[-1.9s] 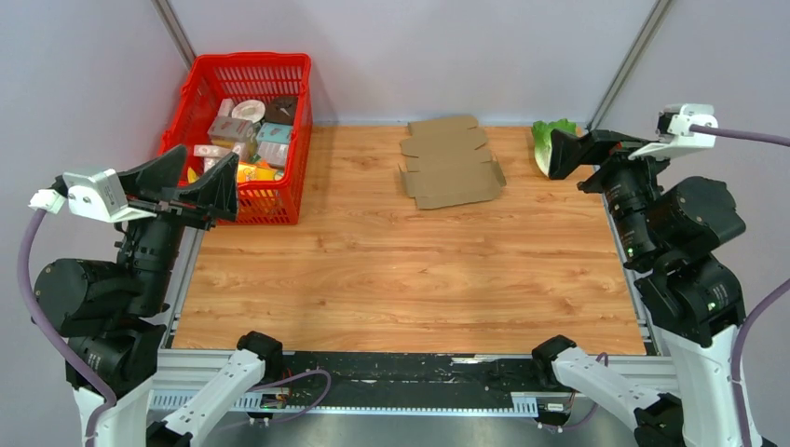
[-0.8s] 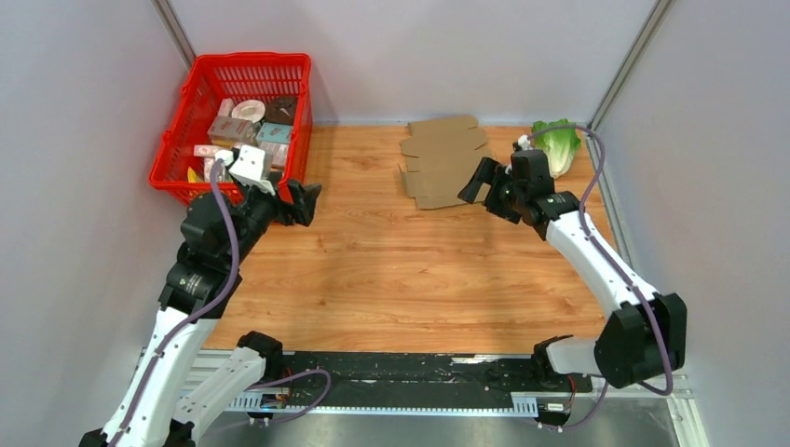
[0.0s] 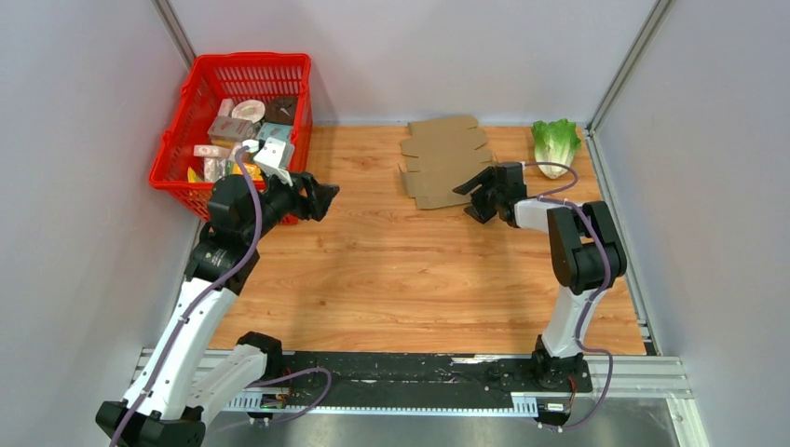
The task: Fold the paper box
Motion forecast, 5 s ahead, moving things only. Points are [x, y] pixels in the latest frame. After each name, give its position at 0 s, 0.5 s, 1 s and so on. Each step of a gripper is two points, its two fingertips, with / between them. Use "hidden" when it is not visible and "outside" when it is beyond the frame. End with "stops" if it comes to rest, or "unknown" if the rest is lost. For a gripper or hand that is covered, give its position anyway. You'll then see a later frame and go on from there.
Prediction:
brown cardboard box blank: [449, 163] [445, 160] [443, 159] [435, 161] [418, 172] [394, 204] [377, 228] [378, 233] [391, 230] [402, 231] [403, 235]
robot's left gripper: [313, 176]/[337, 185] [314, 177]/[338, 185] [228, 169]/[268, 182] [285, 173]/[315, 183] [322, 158]/[345, 171] [352, 160]/[374, 182] [359, 156]/[378, 175] [364, 164]/[364, 164] [364, 178]/[364, 178] [369, 186]/[369, 186] [348, 171]/[362, 187]
robot's right gripper: [457, 189]/[467, 207] [463, 196]/[464, 198] [465, 191]/[465, 191] [465, 184]/[465, 184] [450, 181]/[450, 181] [427, 194]/[427, 194] [418, 212]/[418, 212] [415, 217]/[416, 217] [417, 221]/[427, 214] [430, 196]/[434, 192] [427, 196]/[427, 196]

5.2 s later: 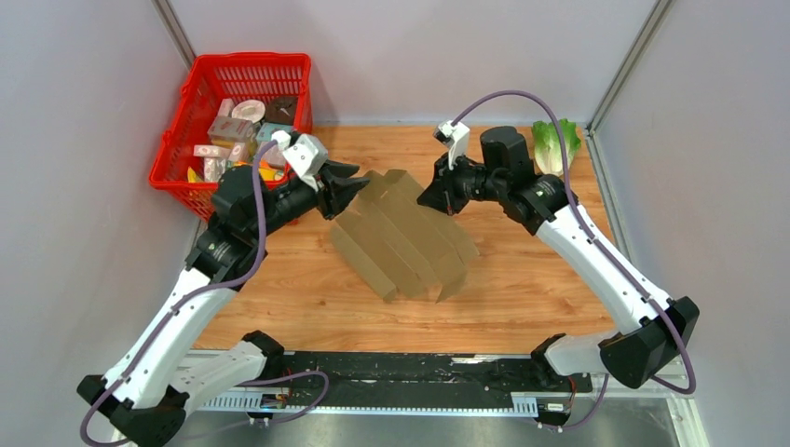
brown cardboard box blank: [402, 236] [396, 244] [396, 243] [393, 242] [389, 241] [392, 245] [390, 260] [409, 247] [413, 239] [413, 235] [414, 232]
robot's left gripper: [361, 168]/[369, 177] [381, 176]/[386, 181] [394, 186]/[396, 189] [373, 160]/[383, 171] [378, 163]/[382, 168] [397, 184]/[399, 187] [406, 191]/[408, 196] [333, 165]/[339, 171] [349, 194]/[353, 196] [359, 196]/[359, 197] [369, 206]/[369, 206]
robot's right gripper: [419, 199]/[419, 199] [412, 206]/[412, 206] [411, 205]/[411, 205] [409, 206]/[409, 205] [407, 201]/[407, 201] [407, 200]/[407, 200] [408, 214]/[408, 214] [431, 212]/[431, 212] [440, 203]/[440, 203] [439, 200]/[439, 200] [433, 199]/[433, 199]

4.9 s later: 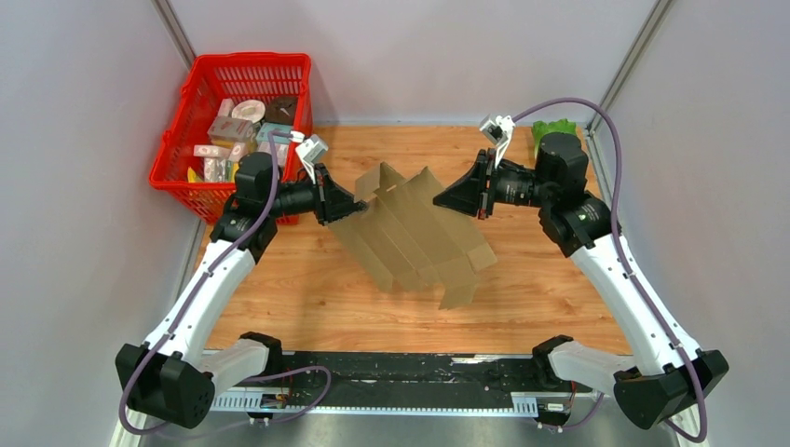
brown cardboard box blank: [413, 232] [420, 231] [417, 233] [415, 253] [410, 258] [404, 262] [393, 256] [394, 253] [395, 248] [397, 243] [399, 239]
robot's left gripper: [367, 205]/[367, 205] [371, 209]/[373, 212] [353, 206]/[361, 220] [378, 170]/[389, 184] [385, 187]/[396, 200] [386, 191]/[386, 191] [371, 190]/[371, 190] [365, 189]/[365, 189] stops
robot's right gripper: [434, 198]/[434, 198] [430, 200]/[430, 200] [439, 197]/[439, 197] [428, 210]/[428, 210] [417, 214]/[417, 214] [410, 214]/[410, 214] [416, 203]/[441, 196] [415, 175]/[436, 194] [405, 173]/[417, 204] [408, 179]/[415, 203] [410, 185]/[412, 195]

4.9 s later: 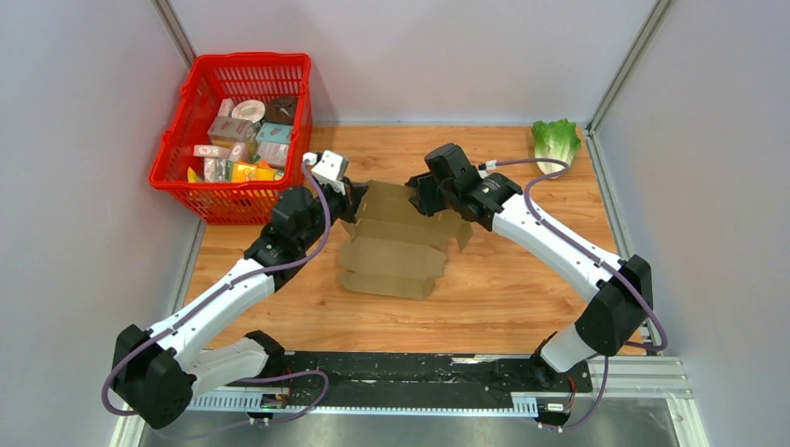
brown cardboard box blank: [399, 240] [405, 239] [411, 239] [415, 238] [419, 236] stops
robot's left gripper: [367, 185]/[367, 185] [365, 192]/[376, 197] [352, 187]/[364, 193] [342, 214]/[355, 218] [356, 230]/[363, 232] [383, 218]/[384, 218] [386, 225]/[387, 225] [356, 224]/[369, 230] [356, 241]/[369, 247] [379, 237]/[383, 239] [377, 231]/[383, 234]
robot's right gripper: [409, 184]/[413, 196] [410, 189]/[410, 189] [414, 196]/[414, 196] [409, 196]/[409, 196] [409, 193]/[409, 193] [412, 195]/[412, 195] [408, 200]/[408, 200] stops

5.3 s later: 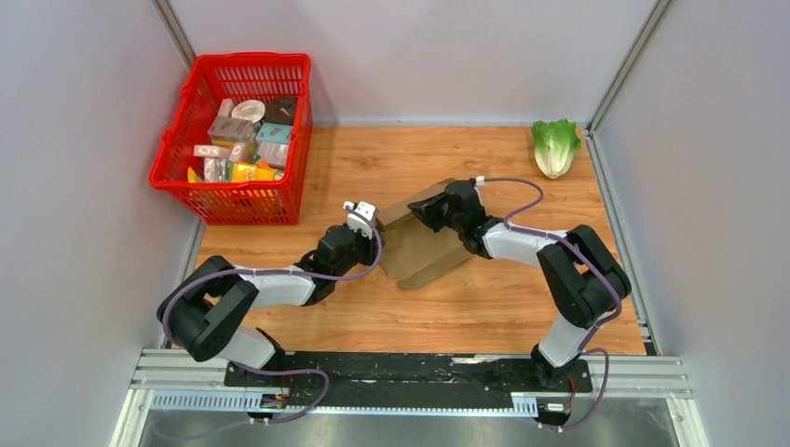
brown cardboard box blank: [425, 237] [424, 237] [424, 237] [421, 238] [418, 240] [407, 252] [396, 265] stops
robot's left gripper: [376, 237]/[384, 240] [381, 234]/[389, 237] [377, 226]/[381, 227] [370, 218]/[370, 218] [369, 218]/[369, 218] [363, 225]/[363, 225] [352, 235]/[352, 235] stops
robot's right gripper: [411, 205]/[411, 205] [411, 207]/[411, 207] [409, 208]/[409, 208] [405, 209]/[405, 210] [403, 210]/[403, 210] [406, 218]/[426, 234] [418, 219]/[442, 218] [421, 229]/[437, 236] [409, 229]/[415, 234] [417, 231]/[429, 237] [434, 252]/[437, 252]

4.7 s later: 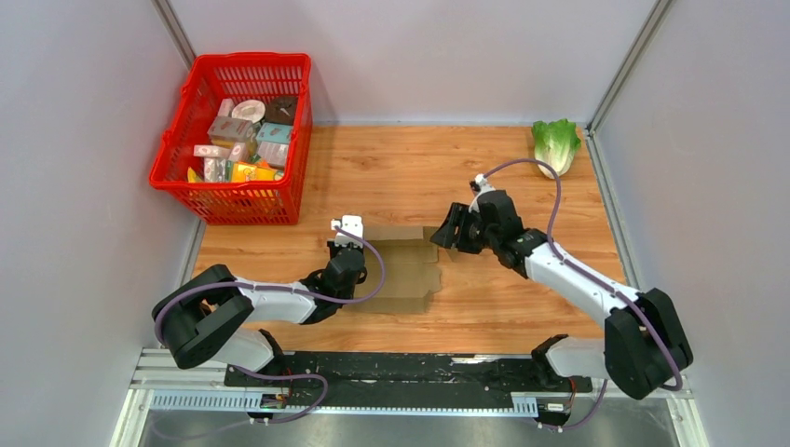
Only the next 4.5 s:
robot's right gripper: [432, 239]/[447, 241] [439, 254]/[439, 254] [435, 259]/[435, 259] [441, 253]/[441, 253] [431, 258]/[432, 258] [411, 252]/[411, 252] [417, 253]/[417, 253] [442, 254]/[464, 253] [446, 257]/[454, 256] [433, 262]/[433, 262]

